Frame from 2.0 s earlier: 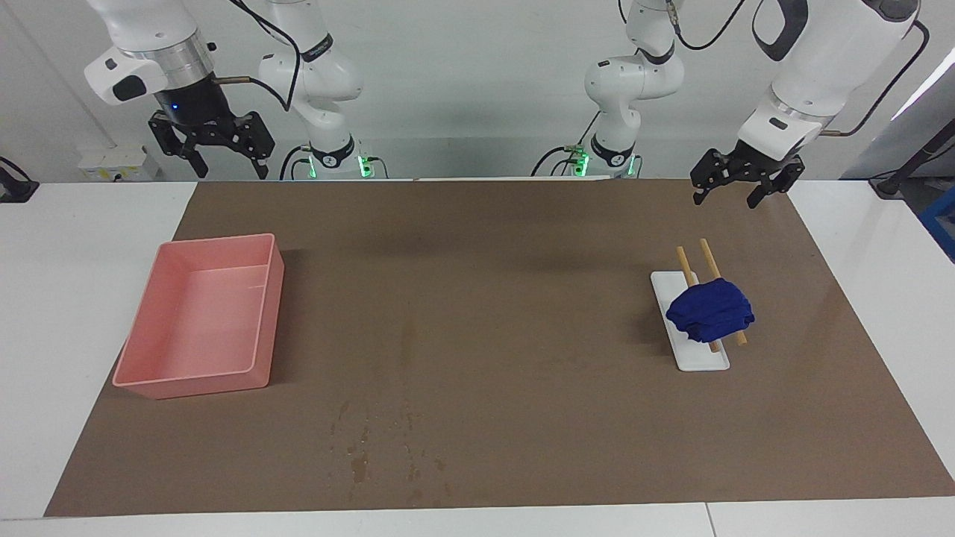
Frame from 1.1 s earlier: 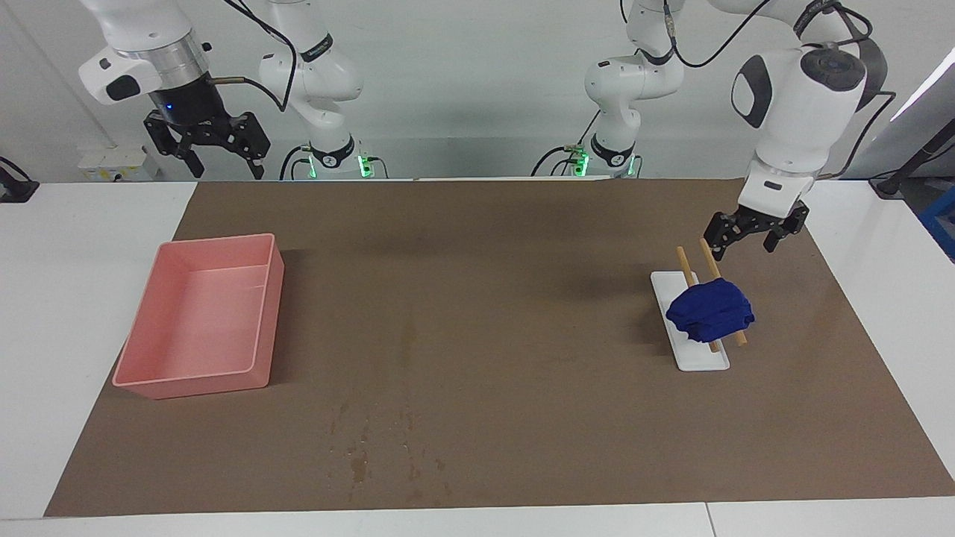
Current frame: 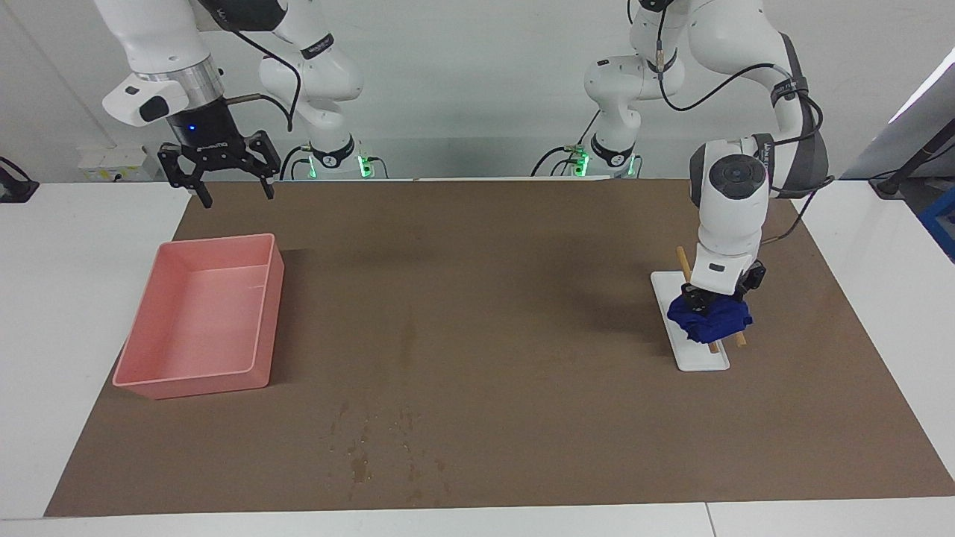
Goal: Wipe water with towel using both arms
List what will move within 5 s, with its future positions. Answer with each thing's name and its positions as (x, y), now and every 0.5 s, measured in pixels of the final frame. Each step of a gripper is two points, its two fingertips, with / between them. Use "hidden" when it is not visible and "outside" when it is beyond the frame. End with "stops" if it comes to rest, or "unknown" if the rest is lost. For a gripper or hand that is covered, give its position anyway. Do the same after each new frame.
dark blue towel: (709, 313) (710, 312) (675, 305) (597, 285) (498, 268) (469, 262) (470, 258) (470, 258) (460, 252) (416, 257) (347, 285)
robot's left gripper: (705, 314)/(739, 301) (721, 308)/(737, 302) (700, 297)/(706, 294) (620, 277)/(621, 272) (520, 259)/(519, 253) (486, 244)/(485, 238) (486, 238)/(485, 233) (483, 237)/(482, 231) (510, 253)/(514, 228) (582, 255)/(615, 239) (647, 228)/(696, 222)
robot's right gripper: (212, 204)/(269, 196) (238, 190)/(286, 191) (294, 198)/(313, 211) (396, 211)/(411, 229) (442, 230)/(446, 253) (472, 239)/(479, 262) (475, 247)/(479, 262) (475, 251)/(477, 260) (465, 246)/(472, 252) (420, 245)/(430, 248) (347, 276)/(358, 276)

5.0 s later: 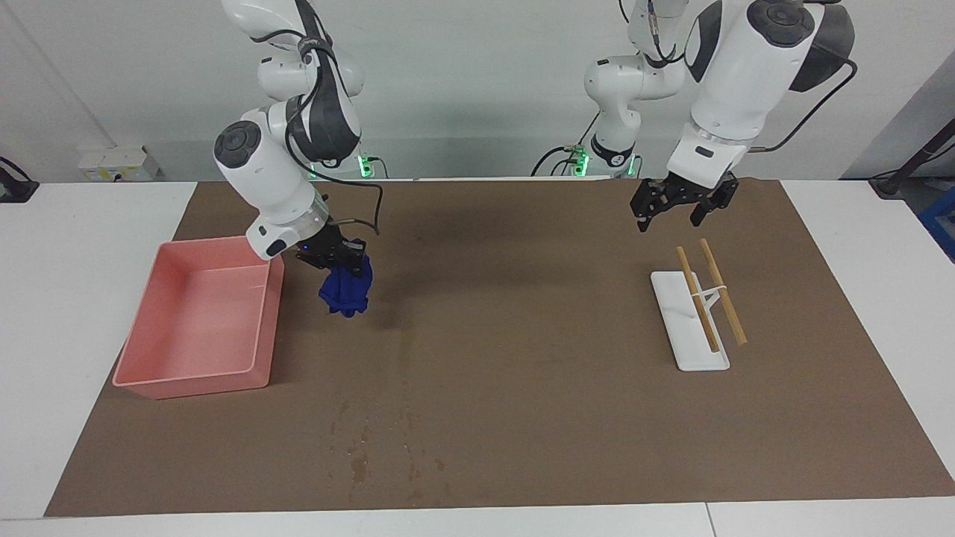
dark blue towel: (346, 285) (397, 303) (394, 332) (402, 364) (406, 377) (406, 362) (407, 343) (403, 309) (393, 290) (390, 312) (398, 336)
robot's left gripper: (646, 228)/(695, 223) (696, 217)/(747, 217) (698, 206)/(749, 207) stops
robot's right gripper: (347, 276)/(358, 275) (398, 294)/(409, 295) (394, 321)/(405, 322) (401, 355)/(412, 355) (404, 369)/(415, 369) (404, 356)/(415, 357) (406, 335)/(417, 337) (400, 299)/(410, 302) (390, 280)/(400, 283) (388, 303)/(397, 306) (397, 330)/(407, 333)

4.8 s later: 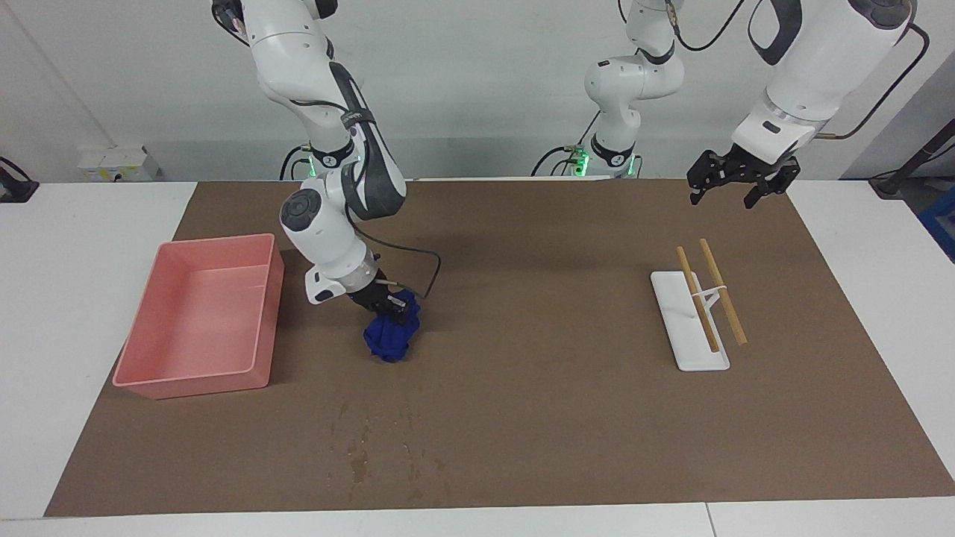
dark blue towel: (392, 328) (411, 354) (409, 364) (357, 355) (249, 327) (193, 319) (195, 326) (204, 331) (218, 340) stops
robot's right gripper: (393, 321)/(402, 324) (414, 348)/(423, 350) (414, 358)/(424, 361) (358, 351)/(370, 352) (242, 313)/(256, 311) (176, 309)/(191, 306) (194, 315)/(208, 313) (167, 311)/(211, 303) (129, 268)/(188, 259) (149, 209)/(212, 201) (190, 186)/(250, 179)

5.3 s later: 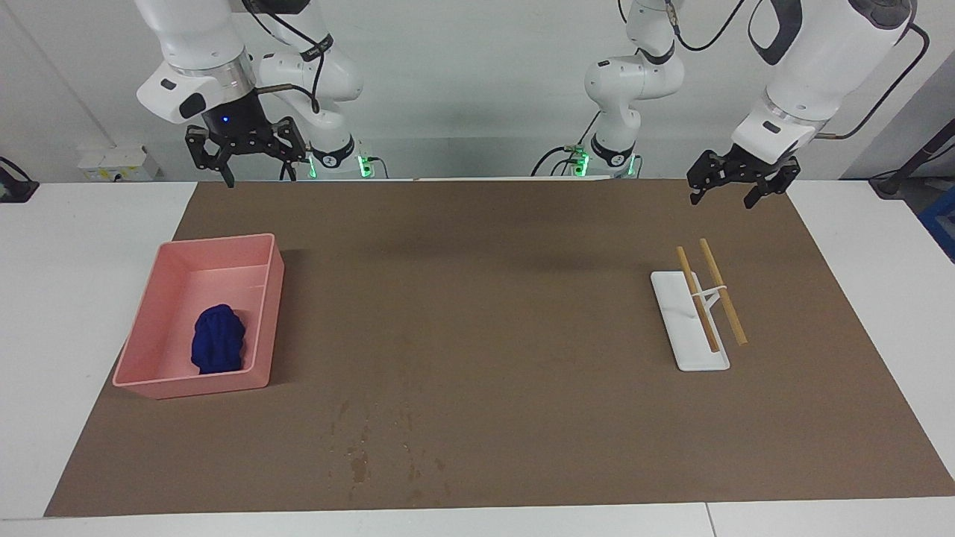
robot's right gripper: (233, 183)/(290, 177) (209, 188)/(267, 184) (205, 210)/(265, 205) (192, 211)/(252, 206) (192, 212)/(252, 207) (195, 212)/(254, 207) (196, 210)/(255, 204) stops

